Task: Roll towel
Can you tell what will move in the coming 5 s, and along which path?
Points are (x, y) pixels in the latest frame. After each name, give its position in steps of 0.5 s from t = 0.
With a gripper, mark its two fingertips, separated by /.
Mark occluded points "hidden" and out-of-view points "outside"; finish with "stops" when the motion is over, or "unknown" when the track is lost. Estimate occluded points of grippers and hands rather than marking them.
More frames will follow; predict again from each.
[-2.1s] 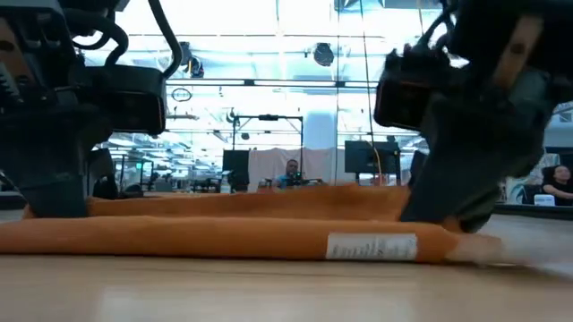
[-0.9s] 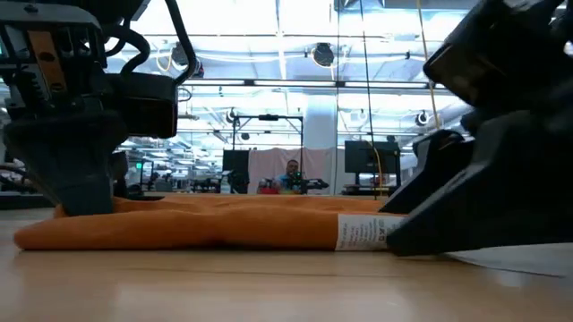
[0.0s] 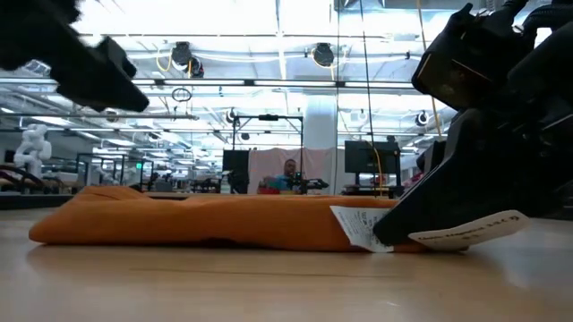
orange towel: (244, 222) (244, 222) (254, 222) (240, 223) (240, 223) (256, 217) (241, 226) (244, 225) (244, 225) (242, 223) (240, 217)
robot's left gripper: (146, 106)/(99, 69) (129, 210)/(20, 245) (137, 235)/(82, 257) (117, 144)/outside (119, 217)/(31, 255) (123, 252)/(98, 264) outside outside (3, 248)/outside (4, 248)/outside (32, 252)/outside
robot's right gripper: (400, 276)/(396, 272) (397, 275)/(394, 272) (397, 275)/(395, 273) (397, 275)/(395, 273) (396, 274)/(393, 272) (398, 277)/(395, 275) (465, 241)/(452, 249) (481, 203)/(443, 215) (553, 184)/(436, 157) (402, 273)/(387, 261) (403, 309)/(401, 309)

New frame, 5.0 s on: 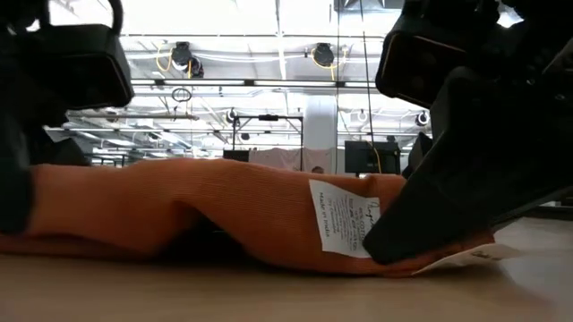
orange towel: (240, 217) (226, 211) (210, 204) (210, 204) (223, 207) (236, 207) (228, 209) (216, 213) (205, 217) (196, 219) (192, 218)
robot's left gripper: (32, 252)/outside (38, 148)/outside (62, 79)/outside (115, 199)/(24, 256) (68, 242)/(61, 242) (106, 205)/(104, 203) (87, 227)/(84, 225) (69, 252)/(66, 250) (79, 252)/(74, 249) (47, 234)/outside (25, 36)/outside
robot's right gripper: (403, 309)/(401, 309) (393, 255)/(392, 257) (357, 231)/(358, 233) (358, 232)/(358, 235) (409, 236)/(409, 242) outside/(496, 90) (464, 242)/(413, 193) (394, 225)/(363, 182) (376, 280)/(352, 257) (374, 288)/(370, 284) (335, 267)/(334, 268)

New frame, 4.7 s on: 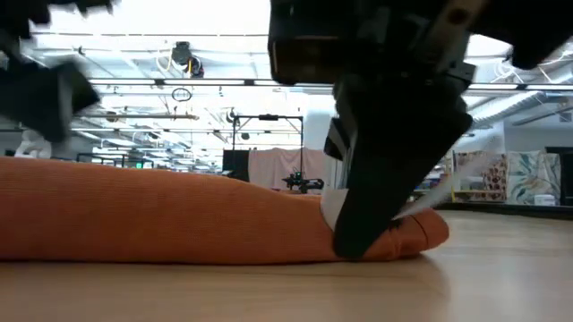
orange towel: (199, 218) (188, 218) (184, 215) (191, 214) (194, 215) (193, 210) (186, 206) (179, 204) (179, 208) (182, 213) (186, 213)
robot's left gripper: (47, 144)/outside (17, 136)/outside (42, 248)/(25, 251) (31, 252)/(23, 250) (12, 261)/(8, 259) (39, 239)/outside (57, 37)/outside (49, 136)/outside (68, 172)/outside (88, 213)/(29, 250) (75, 255)/(39, 281)
robot's right gripper: (369, 288)/(368, 287) (321, 260)/(321, 261) (332, 261)/(332, 262) (359, 149)/(333, 140) (341, 249)/(319, 218) (344, 259)/(343, 259) (334, 250)/(334, 251) (317, 238)/(317, 239) (317, 238)/(317, 239) (319, 238)/(319, 239) (317, 232)/(317, 236)

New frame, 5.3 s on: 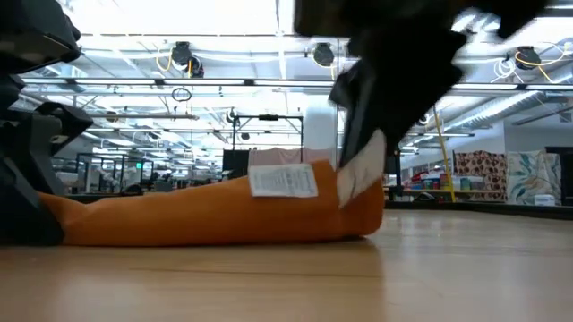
orange towel: (190, 211) (187, 214) (184, 216) (179, 217) (172, 216) (178, 222) (204, 228) (197, 221) (195, 219) (192, 213) (188, 214)
robot's left gripper: (52, 256)/(41, 262) (33, 236)/(26, 236) (72, 235)/(68, 235) (83, 233)/(78, 232) (76, 234)/(70, 233) (16, 234)/(5, 234) outside outside (57, 195)/outside outside outside
robot's right gripper: (358, 178)/(348, 181) (333, 142)/(314, 131) (319, 218)/(307, 186) (314, 232)/(308, 215) (313, 225)/(301, 200) (311, 233)/(309, 233) (355, 221)/(354, 223) (340, 203)/(340, 205) (336, 199)/(336, 201) (329, 178)/(329, 193) (362, 103)/(334, 118)

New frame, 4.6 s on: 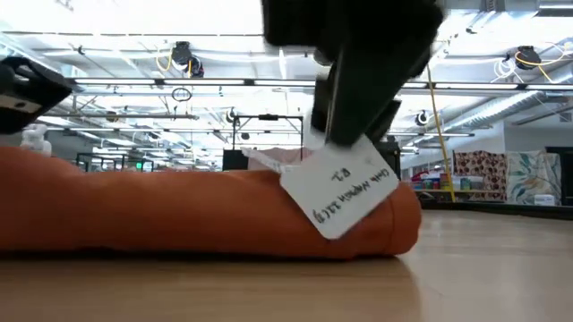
orange towel: (192, 211) (187, 215) (183, 219) (179, 224) (180, 217) (194, 223) (185, 221) (183, 223) (187, 221) (190, 222) (194, 223)
robot's left gripper: outside outside outside outside (32, 218)/(16, 219) (23, 123)/outside outside (40, 215)/outside outside outside (36, 248)/(25, 251)
robot's right gripper: (340, 144)/(334, 165) (360, 136)/(331, 140) (340, 218)/(316, 188) (330, 247)/(303, 211) (325, 265)/(320, 258) (357, 268)/(355, 270) (318, 243)/(318, 246) (321, 242)/(322, 245) (352, 197)/(346, 213) (325, 100)/(299, 118) (326, 214)/(309, 176)

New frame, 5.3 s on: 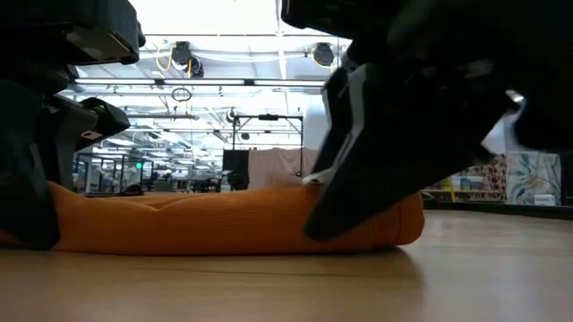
orange towel: (197, 223) (195, 221) (198, 219) (200, 217) (206, 215) (223, 213) (228, 213) (216, 212) (198, 212) stops
robot's left gripper: (57, 246)/(48, 248) (90, 217)/(59, 229) (87, 148)/(8, 169) (89, 222)/(65, 239) (64, 204)/(58, 204) (102, 199)/(99, 198) (102, 206)/(99, 205) (112, 194)/(93, 191) (100, 141)/(32, 135) (72, 232)/(30, 248) (24, 212)/(22, 212)
robot's right gripper: (315, 230)/(307, 205) (314, 246)/(315, 245) (309, 236)/(310, 238) (312, 235)/(312, 238) (352, 187)/(337, 193) (348, 153)/(331, 139) (335, 233)/(329, 211) (341, 243)/(340, 243) (303, 216)/(303, 218) (307, 209)/(306, 212) (354, 176)/(342, 185)

